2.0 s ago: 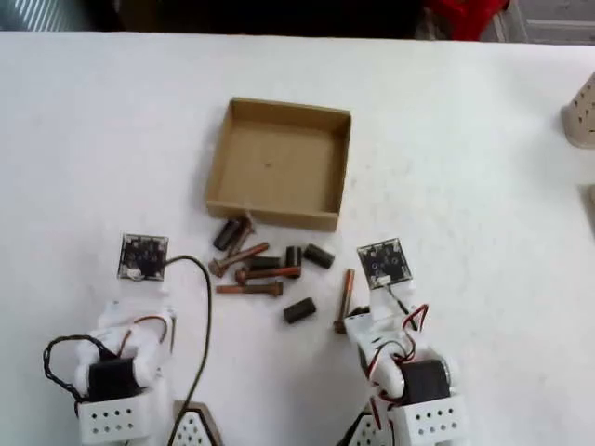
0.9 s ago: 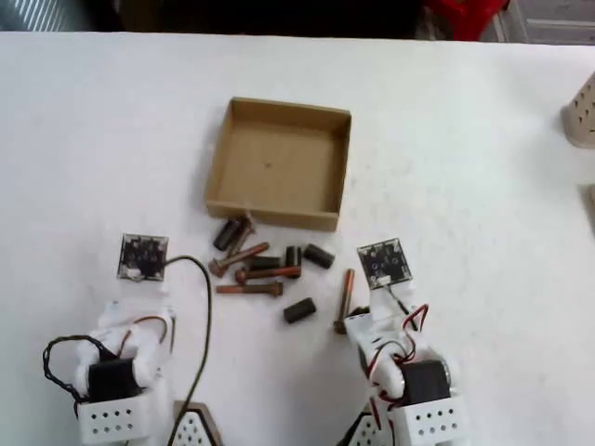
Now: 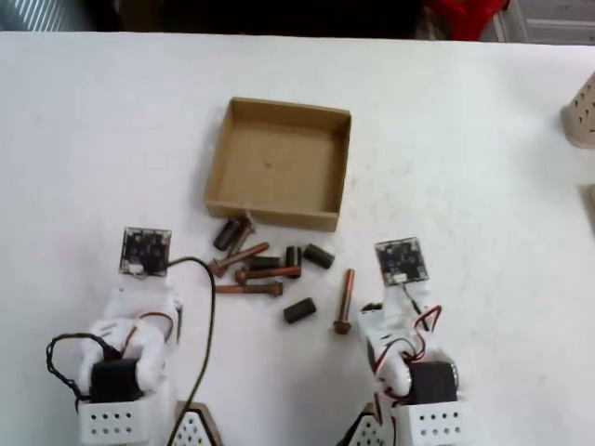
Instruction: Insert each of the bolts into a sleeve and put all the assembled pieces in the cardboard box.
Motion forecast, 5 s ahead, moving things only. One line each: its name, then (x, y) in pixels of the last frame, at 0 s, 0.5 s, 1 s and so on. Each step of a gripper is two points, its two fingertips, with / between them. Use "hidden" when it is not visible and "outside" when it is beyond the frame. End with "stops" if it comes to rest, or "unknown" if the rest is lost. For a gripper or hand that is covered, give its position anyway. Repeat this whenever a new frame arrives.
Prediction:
left gripper: (152, 293)/(159, 294) (152, 290)/(159, 291) (153, 290)/(161, 291) (153, 290)/(161, 292) (153, 290)/(161, 292) (153, 290)/(161, 292) (170, 273)/(178, 276) (197, 245)/(207, 250) (300, 286)/(316, 305) (325, 299)/(343, 325) (334, 298)/(347, 314)
right gripper: (370, 307)/(378, 305) (382, 280)/(390, 277) (354, 276)/(363, 271) (307, 262)/(326, 248) (309, 262)/(326, 249) (311, 262)/(326, 250) (348, 266)/(362, 258) (408, 272)/(424, 271) (426, 274)/(442, 274) stops

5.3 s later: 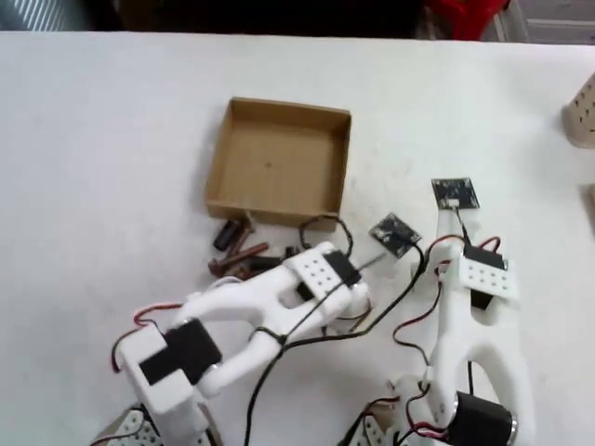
rusty bolt: hidden hidden hidden (131, 263) (138, 262) hidden hidden (130, 215) (130, 215) (132, 210) (133, 204)
left gripper: (340, 296)/(350, 305) (256, 285)/(265, 287) (171, 273)/(181, 270) (111, 259)/(129, 254) (120, 258)/(131, 282) (138, 259)/(149, 298) (149, 213)/(160, 238) (145, 194)/(157, 210) (134, 201)/(144, 216) (131, 200)/(139, 212) (128, 185)/(137, 192)

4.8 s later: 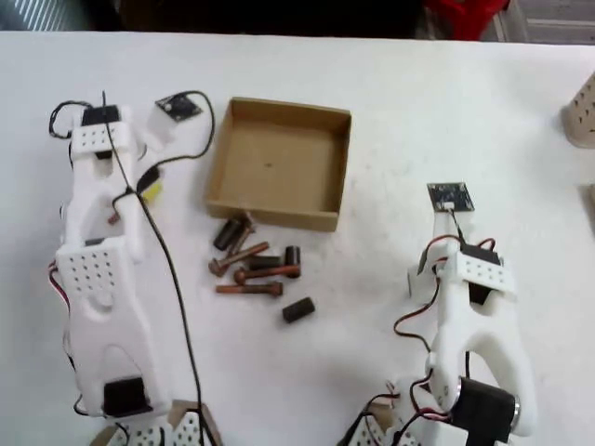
black sleeve: hidden hidden hidden hidden hidden (292, 233) (257, 233) (242, 225) (237, 223) (230, 233) (226, 239)
rusty bolt: (133, 204) hidden hidden (136, 236) (136, 254) (137, 258) (137, 257) (137, 257) (137, 253) hidden (162, 178)
left gripper: (131, 196)/(140, 205) (123, 167)/(133, 171) (118, 174)/(128, 177) (128, 219)/(139, 220) (130, 249)/(141, 247) (130, 253)/(141, 251) (130, 253)/(141, 251) (130, 253)/(141, 251) (130, 248)/(141, 246) (132, 220)/(144, 217) (146, 181)/(160, 178)
right gripper: (425, 281)/(441, 281) (423, 282)/(439, 282) (419, 280)/(435, 280) (414, 280)/(430, 280) (372, 266)/(388, 264) (301, 244)/(315, 236) (250, 240)/(265, 233) (234, 231)/(250, 224) (228, 230)/(245, 222) (221, 240)/(238, 231) (218, 245)/(234, 237)

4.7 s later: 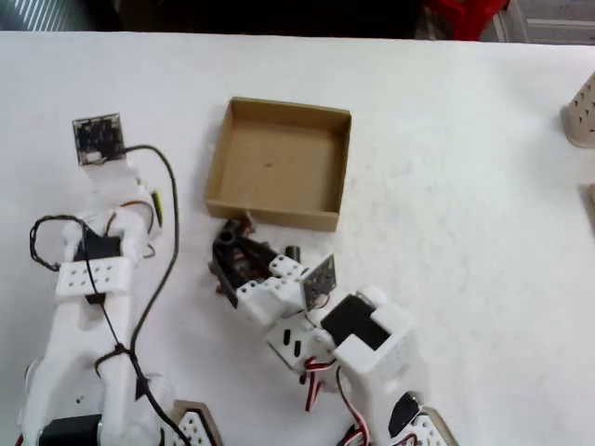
rusty bolt: hidden (162, 178) (204, 188) (218, 195) (216, 203) (211, 201) (211, 204) (213, 211) (218, 221) (223, 234) (228, 244)
left gripper: (133, 203)/(145, 199) (155, 167)/(170, 164) (196, 180)/(212, 182) (209, 187)/(227, 188) (208, 193)/(225, 195) (202, 191)/(220, 193) (202, 195)/(221, 196) (204, 203)/(222, 204) (209, 213)/(226, 215) (214, 226)/(231, 229) (215, 235)/(257, 258)
right gripper: (218, 245)/(234, 237) (218, 245)/(234, 237) (218, 245)/(234, 237) (218, 248)/(234, 240) (216, 251)/(232, 243) (214, 251)/(229, 243) (213, 251)/(229, 243) (214, 251)/(230, 244) (214, 256)/(230, 248) (215, 260)/(231, 252) (220, 257)/(236, 249)

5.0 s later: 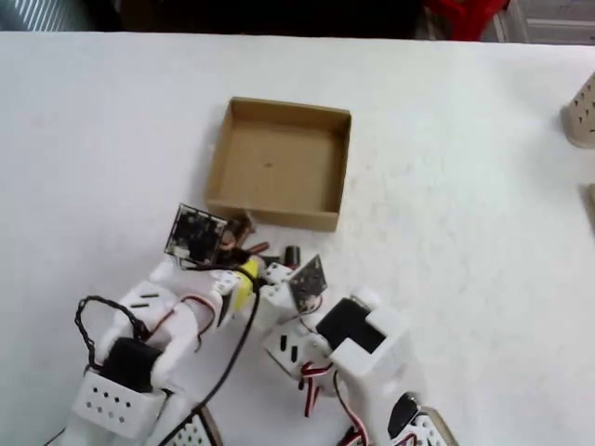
black sleeve: hidden (224, 255) (224, 256) (243, 260) (283, 234) (309, 192) hidden hidden hidden hidden (315, 169)
rusty bolt: (228, 244) (223, 252) (224, 255) (244, 259) (283, 236) (311, 200) (314, 180) (314, 177) (317, 178) hidden (317, 178)
left gripper: (215, 235)/(257, 258) (190, 237)/(266, 257) (140, 223)/(174, 220) (142, 252)/(164, 254) (146, 271)/(165, 271) (147, 274)/(165, 273) stops
right gripper: (220, 257)/(236, 249) (216, 261)/(232, 252) (215, 263)/(232, 254) (236, 265)/(252, 254) (276, 238)/(291, 231) (302, 197)/(318, 191) (305, 175)/(322, 170) (302, 172)/(322, 167) (309, 174)/(331, 168) (315, 222)/(336, 214) (303, 294)/(318, 279)

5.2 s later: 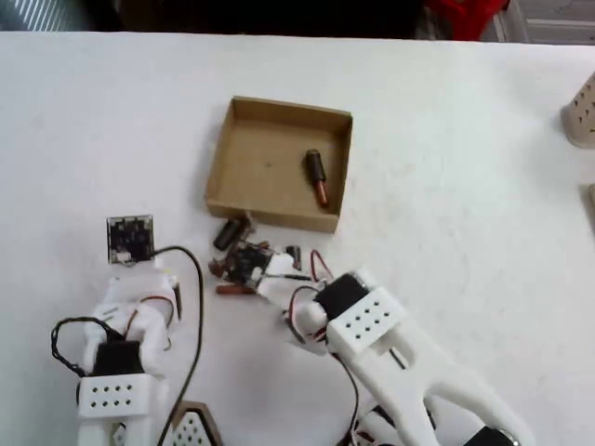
left gripper: (149, 275)/(167, 275) (149, 276)/(167, 276) (149, 277)/(167, 277) (149, 278)/(167, 278) (149, 278)/(167, 278) (149, 278)/(167, 278) (149, 278)/(167, 278) (149, 278)/(167, 278) (149, 278)/(167, 278) (155, 266)/(174, 267) (164, 248)/(183, 250)
right gripper: (294, 321)/(306, 303) (296, 325)/(301, 305) (292, 329)/(293, 307) (290, 327)/(290, 305) (296, 322)/(295, 300) (298, 321)/(296, 301) (300, 320)/(296, 301) (292, 310)/(291, 295) (307, 290)/(315, 277) (351, 274)/(367, 268) (363, 272)/(378, 268)

